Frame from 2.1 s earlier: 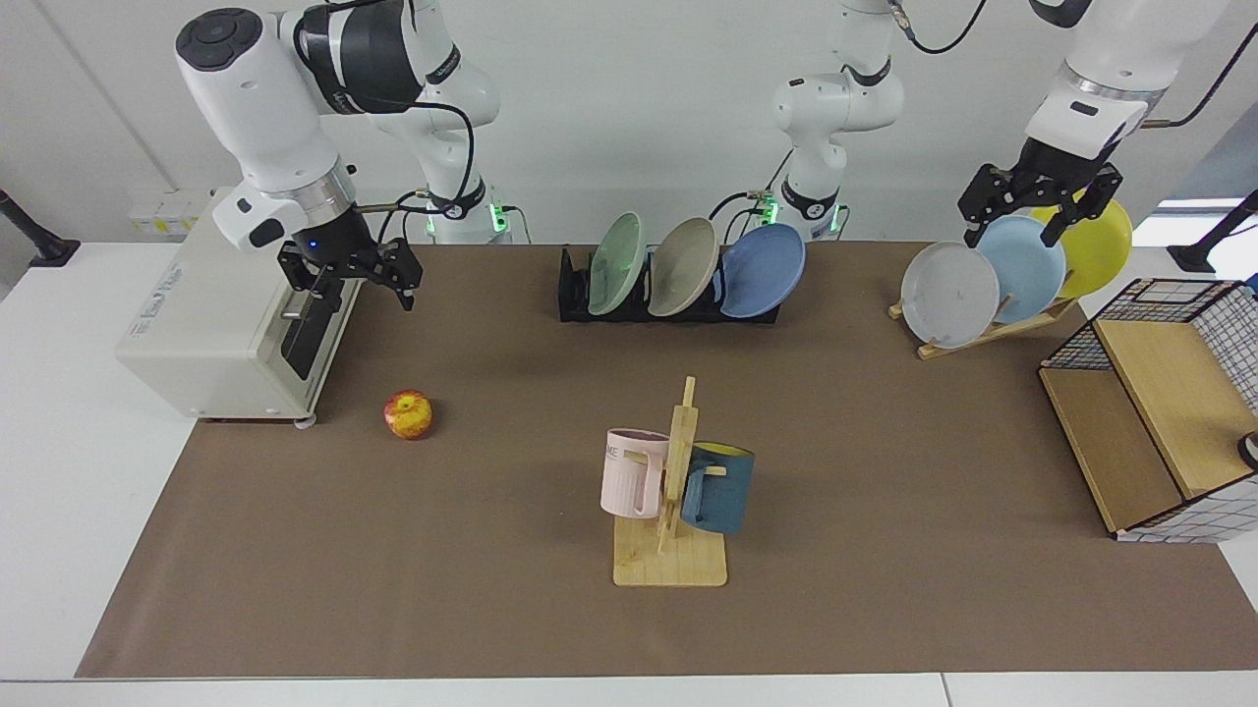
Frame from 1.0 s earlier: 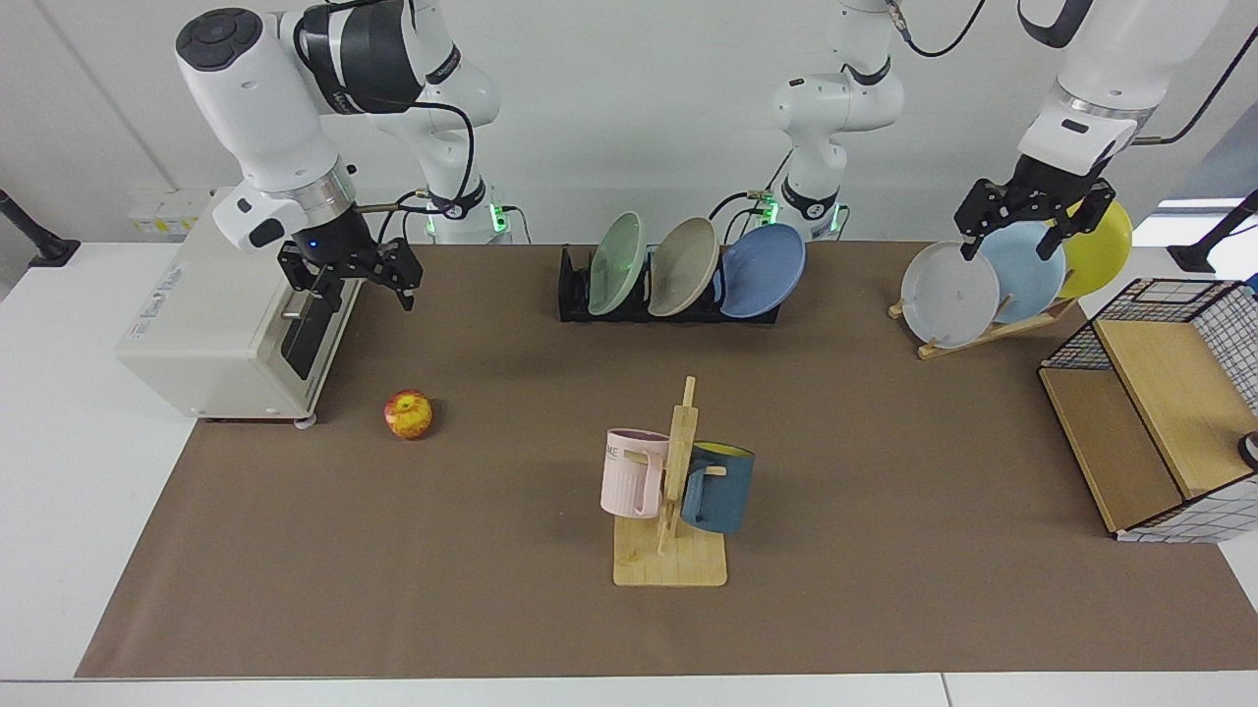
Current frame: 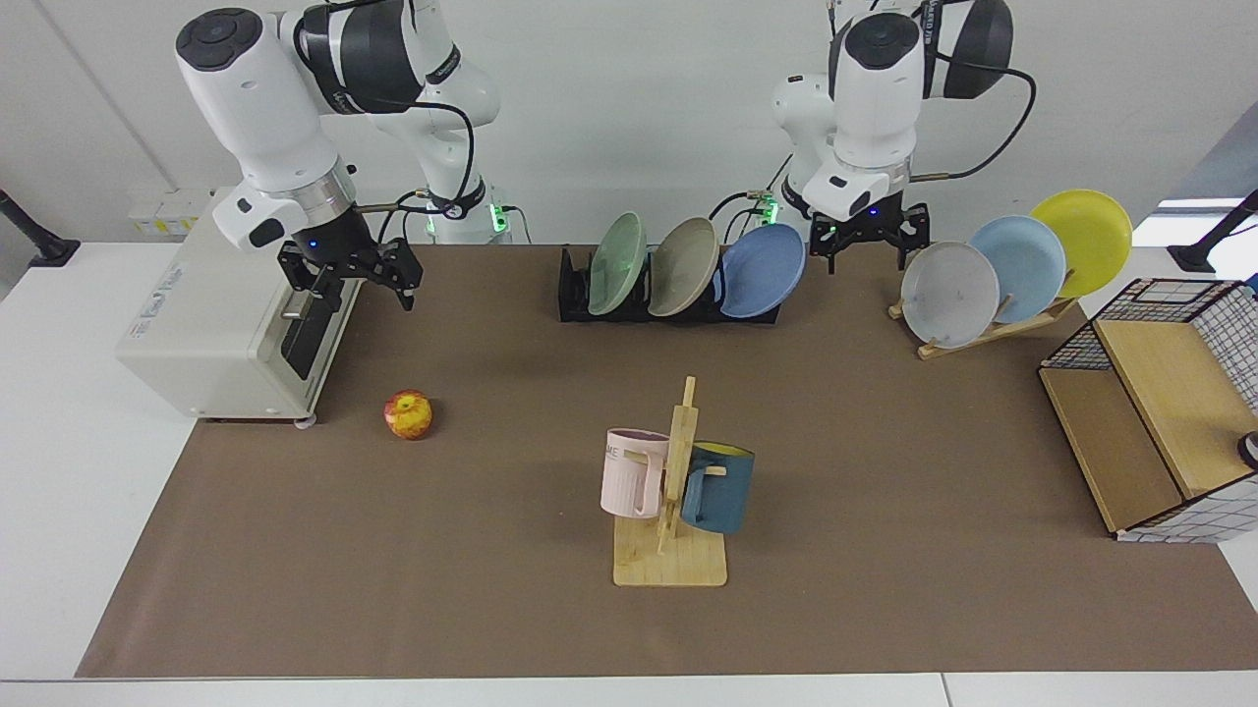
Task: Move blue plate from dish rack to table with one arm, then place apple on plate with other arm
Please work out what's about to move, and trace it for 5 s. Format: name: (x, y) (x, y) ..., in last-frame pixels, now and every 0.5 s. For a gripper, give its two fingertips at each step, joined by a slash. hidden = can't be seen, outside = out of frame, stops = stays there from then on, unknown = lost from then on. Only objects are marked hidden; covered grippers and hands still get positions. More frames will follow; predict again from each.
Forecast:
blue plate: (761, 271) (761, 271) (761, 271) (761, 271) (761, 271) (761, 271) (761, 271) (762, 272) (766, 273) (782, 277) (814, 279)
red-yellow apple: (407, 414) (407, 414) (407, 414) (407, 414) (407, 414) (407, 414) (407, 414) (407, 414) (406, 414) (392, 408) (367, 371)
robot's left gripper: (840, 272)/(904, 269) (810, 246)/(869, 237) (782, 255)/(836, 243) (783, 256)/(837, 244) (775, 260)/(826, 250) (780, 265)/(820, 257) (783, 267)/(817, 261) (789, 271)/(809, 268) (802, 264)/(808, 263) (836, 256)/(841, 256) (858, 281)/(864, 280)
robot's right gripper: (341, 307)/(407, 306) (341, 307)/(407, 306) (356, 299)/(423, 296) (342, 298)/(409, 297) (342, 338)/(404, 340) (366, 381)/(423, 383) (372, 417)/(427, 419) (379, 424)/(433, 424) (390, 424)/(431, 425) (362, 407)/(406, 408) (345, 369)/(393, 370)

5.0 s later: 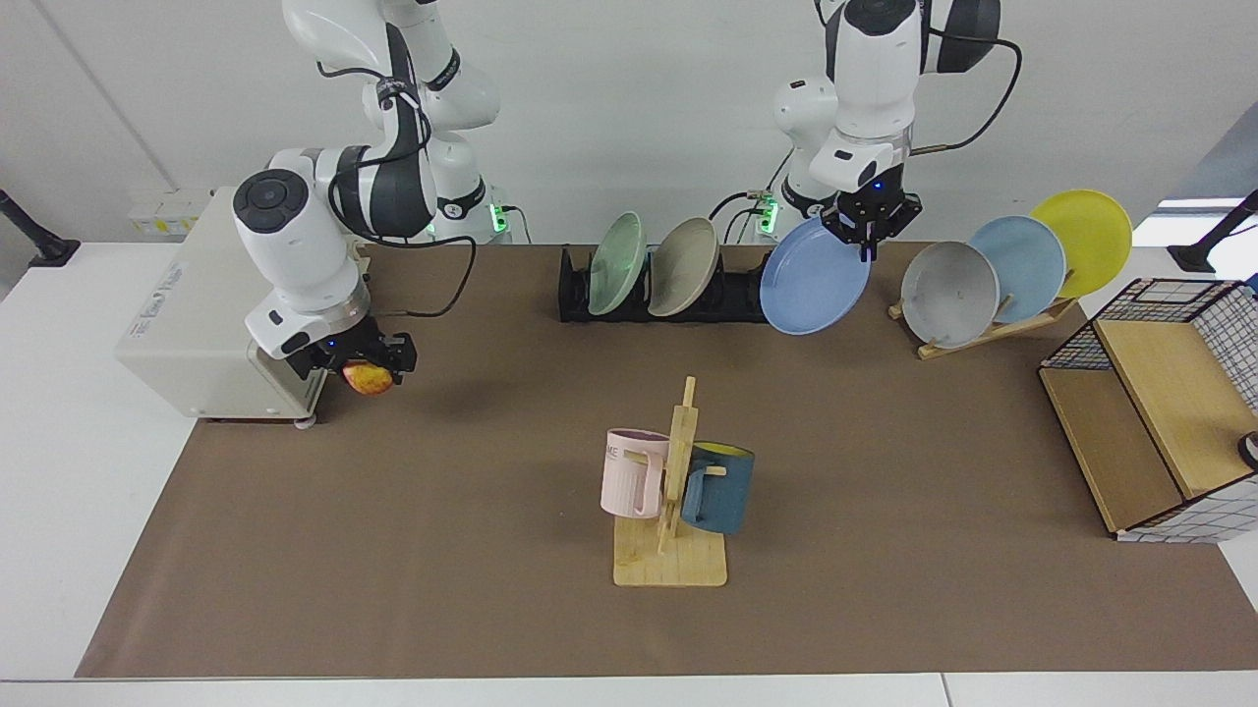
blue plate: (816, 277) (759, 322) (684, 358) (658, 362) (648, 364) stops
red-yellow apple: (368, 371) (364, 361) (365, 362) (375, 363) (403, 359) (410, 359) (429, 357) (466, 351) (511, 341) (558, 345) (634, 359)
robot's left gripper: (859, 278)/(865, 278) (813, 323)/(818, 323) (723, 363)/(728, 364) (696, 363)/(701, 364) (693, 365)/(697, 366) (677, 360)/(710, 367) (703, 368)/(745, 372) (744, 365)/(790, 364) (783, 346)/(830, 340) (830, 311)/(887, 301) (965, 245)/(1043, 225)
robot's right gripper: (345, 369)/(393, 370) (346, 369)/(393, 370) (347, 369)/(394, 370) (368, 368)/(415, 370) (387, 366)/(434, 368) (389, 366)/(436, 368) (404, 364)/(451, 367) (443, 356)/(488, 361) (510, 344)/(555, 351) (592, 352)/(634, 358) (611, 369)/(650, 375)

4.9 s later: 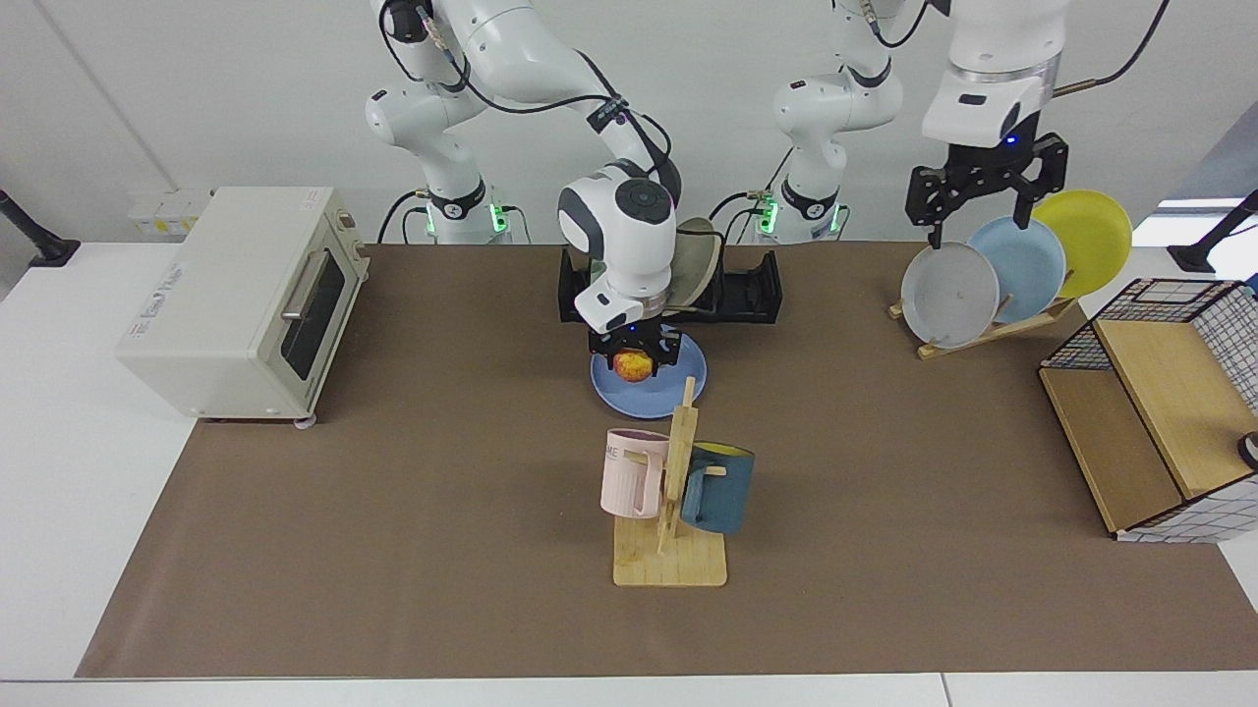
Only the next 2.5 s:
robot's left gripper: (950, 244)/(1028, 225) (1035, 249)/(1103, 228) (1053, 250)/(1118, 235) (1046, 280)/(1110, 272) (1022, 302)/(1084, 301) (988, 309)/(1051, 311)
robot's right gripper: (611, 368)/(650, 375) (621, 363)/(659, 370) (620, 358)/(668, 366) (582, 364)/(635, 369) (459, 378)/(519, 379) (331, 337)/(398, 332)

